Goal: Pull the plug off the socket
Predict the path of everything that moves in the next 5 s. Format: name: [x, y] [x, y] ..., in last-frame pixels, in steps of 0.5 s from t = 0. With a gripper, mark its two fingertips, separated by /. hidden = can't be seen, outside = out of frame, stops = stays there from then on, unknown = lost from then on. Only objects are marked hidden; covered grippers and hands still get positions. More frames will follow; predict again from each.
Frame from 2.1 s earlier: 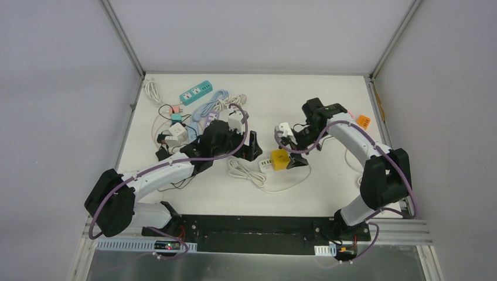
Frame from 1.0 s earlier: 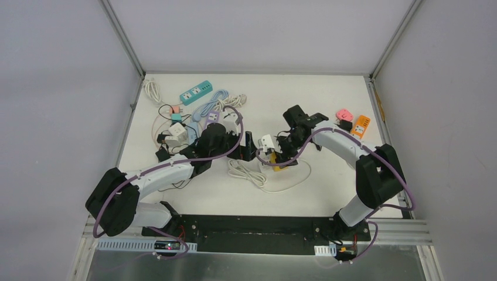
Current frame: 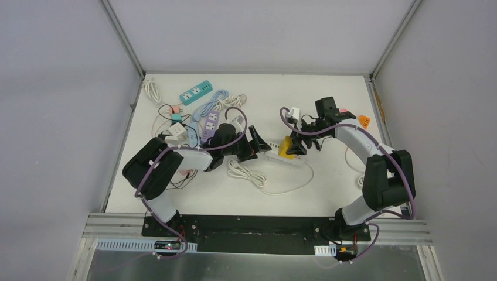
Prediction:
yellow cube plug adapter: [288, 147] [287, 145] [288, 146] [287, 147] [287, 147] [285, 151] [289, 148] [292, 144] [304, 137] [319, 128] [328, 123]
robot's left gripper: [260, 155]/[272, 148] [269, 151]/[275, 143] [273, 148]/[275, 145] [273, 149]/[275, 145] [273, 149]/[275, 145] [272, 150]/[274, 147] [272, 151]/[275, 148] [271, 151]/[274, 148] [266, 152]/[271, 148] [255, 154]/[265, 149] [240, 143]/[252, 140]
robot's right gripper: [286, 152]/[288, 141] [285, 149]/[288, 138] [283, 150]/[287, 140] [283, 149]/[287, 141] [283, 151]/[288, 142] [281, 153]/[286, 144] [286, 150]/[291, 142] [290, 144]/[295, 138] [301, 136]/[308, 131] [318, 126]/[326, 123] [324, 122]/[335, 120]

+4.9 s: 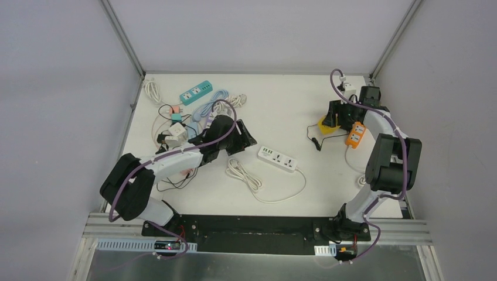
white power strip: [277, 159] [277, 159] [277, 159] [277, 159] [277, 159] [277, 159] [277, 159] [277, 159] [278, 158] [283, 153] [308, 112]
robot's left gripper: [245, 147]/[257, 144] [219, 138]/[239, 135] [217, 142]/[236, 139] [217, 142]/[236, 139] [213, 140]/[233, 137] [197, 94]/[220, 95] [214, 95]/[235, 101] [225, 135]/[245, 135] [213, 139]/[232, 134] stops
robot's right gripper: [324, 122]/[334, 121] [324, 117]/[334, 117] [324, 112]/[337, 112] [331, 108]/[346, 108] [339, 110]/[354, 109] [359, 96]/[382, 89] [344, 106]/[363, 96] [290, 158]/[300, 143] [273, 160]/[283, 147] [277, 161]/[281, 156] [302, 111]/[310, 107]

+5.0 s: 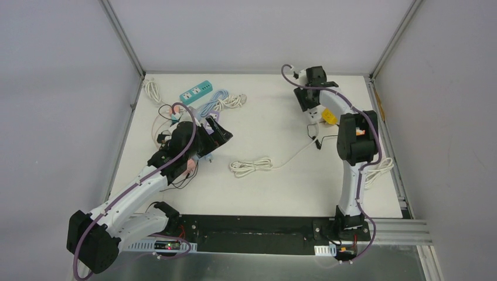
robot's left gripper: [215, 143]/[232, 137] [216, 143]/[232, 136] [210, 109]/[229, 106] [202, 73]/[223, 75] [194, 92]/[215, 96] [191, 103]/[212, 108] [191, 108]/[212, 111] [192, 112]/[213, 116] [194, 110]/[215, 113] [195, 108]/[216, 111] [198, 106]/[220, 108]
robot's right gripper: [304, 108]/[313, 105] [305, 104]/[323, 100] [331, 73]/[354, 70] [373, 65]/[406, 64] [379, 76]/[411, 80] [379, 77]/[407, 83] [378, 78]/[406, 85] [377, 79]/[404, 86] stops

